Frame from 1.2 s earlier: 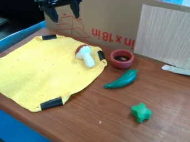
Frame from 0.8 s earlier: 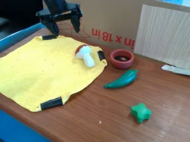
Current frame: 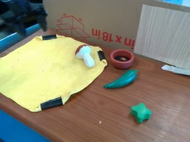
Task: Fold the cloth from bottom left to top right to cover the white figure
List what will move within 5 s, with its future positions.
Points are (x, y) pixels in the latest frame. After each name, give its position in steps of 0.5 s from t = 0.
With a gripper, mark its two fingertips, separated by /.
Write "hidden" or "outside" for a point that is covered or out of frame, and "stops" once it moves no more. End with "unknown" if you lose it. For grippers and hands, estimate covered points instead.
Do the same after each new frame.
yellow cloth: (46, 70) (46, 70) (46, 70) (46, 70) (46, 70) (46, 70) (47, 70) (53, 71) (62, 71) (68, 69) (74, 68)
black robot gripper: (24, 36)/(45, 31) (5, 46)/(24, 41) (1, 59)/(11, 53) (0, 68)/(4, 62) (0, 74)/(1, 68) outside outside outside (37, 49)/(43, 48) (60, 50)/(65, 49) (83, 51)/(88, 50)

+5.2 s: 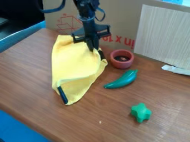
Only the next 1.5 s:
black robot gripper: (92, 51)/(97, 50) (90, 53)/(102, 50) (81, 45)/(102, 39) (69, 32)/(88, 24)

